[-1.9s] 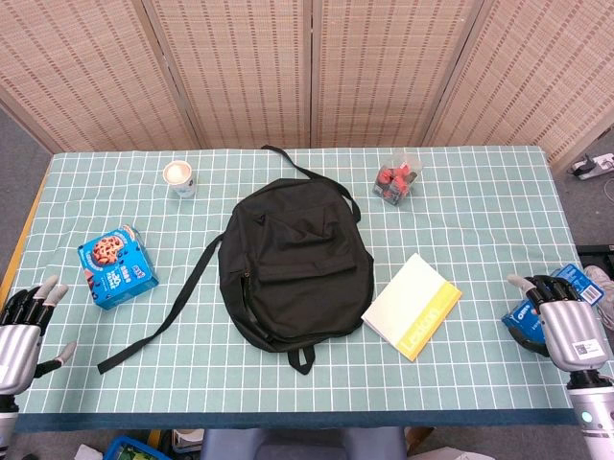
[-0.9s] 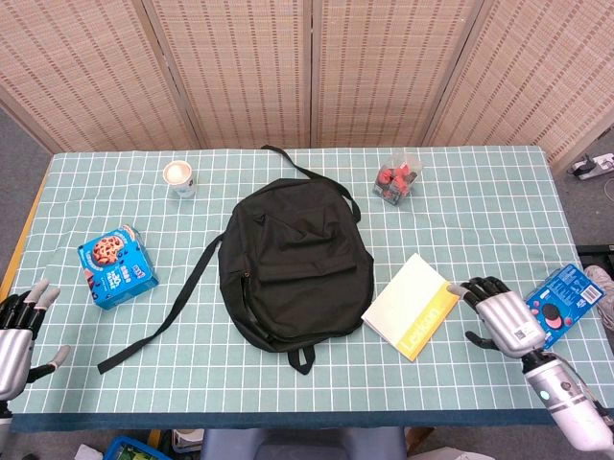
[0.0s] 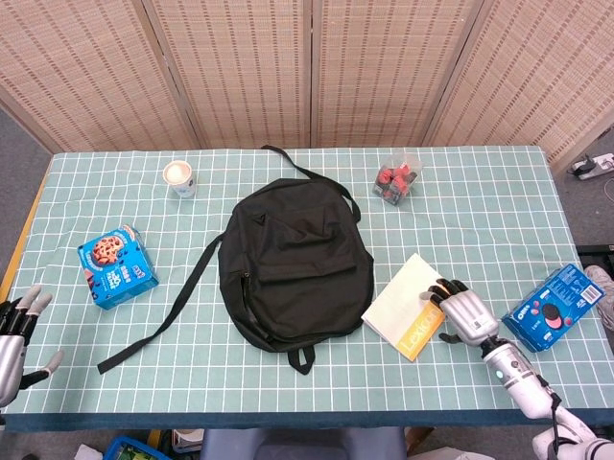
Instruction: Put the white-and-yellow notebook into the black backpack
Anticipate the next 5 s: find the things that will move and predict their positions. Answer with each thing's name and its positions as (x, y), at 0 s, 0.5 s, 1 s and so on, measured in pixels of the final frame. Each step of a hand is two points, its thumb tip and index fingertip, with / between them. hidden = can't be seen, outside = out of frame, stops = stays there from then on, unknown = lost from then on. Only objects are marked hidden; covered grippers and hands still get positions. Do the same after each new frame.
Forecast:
white-and-yellow notebook: (412, 307) (412, 307) (400, 298) (377, 283) (367, 275) (365, 269) (388, 265) (423, 249) (457, 232) (465, 231) (467, 234)
left robot hand: (62, 351)/(51, 294) (62, 351)/(52, 294) (62, 351)/(51, 294) (60, 351)/(49, 292) (59, 350)/(46, 292) (62, 345)/(50, 288) (79, 331)/(76, 273) (121, 308)/(132, 253) (194, 316)/(218, 275) (243, 327)/(273, 296) (260, 329)/(294, 298)
right robot hand: (439, 335)/(419, 296) (433, 332)/(414, 294) (422, 322)/(404, 287) (400, 305)/(385, 278) (389, 294)/(381, 281) (389, 288)/(385, 279) (413, 273)/(411, 265) (449, 258)/(448, 249) (485, 244)/(485, 237) (495, 243)/(495, 236) (498, 245)/(498, 238)

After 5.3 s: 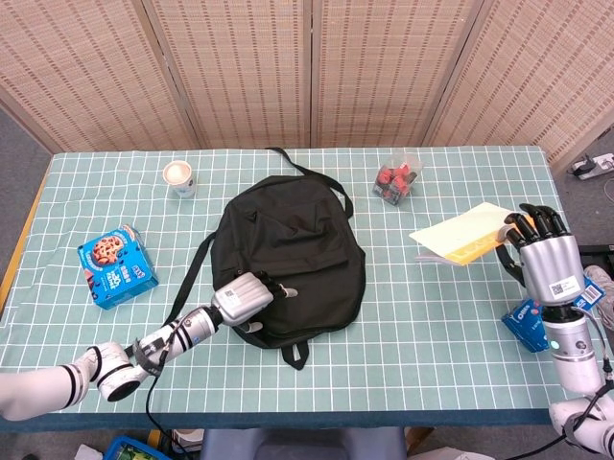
white-and-yellow notebook: (468, 235) (467, 236) (474, 237) (475, 238) (475, 238) (475, 238) (475, 235) (476, 236) (444, 253) (386, 266) (324, 277)
left robot hand: (262, 326)/(296, 293) (258, 324)/(291, 292) (262, 331)/(299, 299) (263, 329)/(299, 296) (264, 327)/(296, 291) (273, 316)/(290, 301) (277, 306)/(284, 300) (265, 276)/(271, 270) (246, 246)/(256, 234) (242, 237)/(252, 225) (243, 235)/(251, 223)
right robot hand: (499, 246)/(499, 239) (496, 248)/(497, 240) (503, 249)/(505, 241) (505, 249)/(506, 241) (504, 249)/(505, 241) (504, 248)/(505, 241) (506, 246)/(508, 240) (508, 249)/(508, 242) (479, 267)/(475, 258) (418, 281)/(414, 272) (351, 292)/(347, 285)

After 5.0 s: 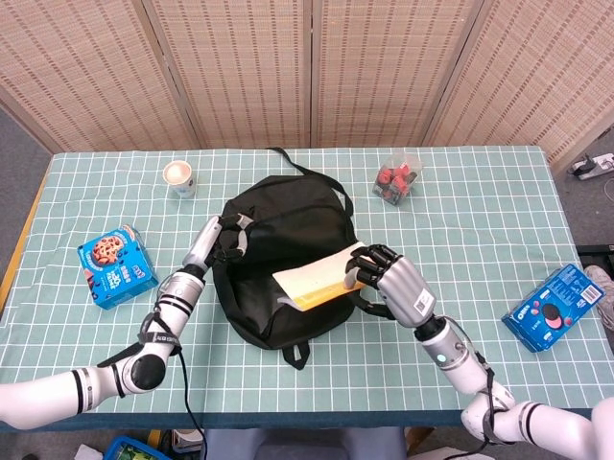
white-and-yellow notebook: (324, 277) (316, 276) (312, 287) (299, 291) (286, 288) (288, 296) (289, 288) (285, 276) (282, 274) (281, 275) hidden
left robot hand: (243, 235)/(251, 223) (239, 233)/(247, 223) (237, 233)/(243, 222) (235, 233)/(242, 222) (233, 233)/(239, 223) (230, 233)/(235, 223) (228, 232)/(233, 222) (225, 231)/(230, 220) (222, 230)/(227, 219) (220, 232)/(225, 221) (225, 243)/(231, 223)
right robot hand: (351, 292)/(347, 285) (324, 300)/(321, 291) (321, 310)/(320, 302) (314, 307)/(313, 298) (299, 301)/(296, 292) (295, 310)/(292, 302) (294, 310)/(290, 303) (288, 296)/(282, 285) (289, 293)/(277, 274) (305, 302)/(285, 272) (357, 310)/(337, 273)

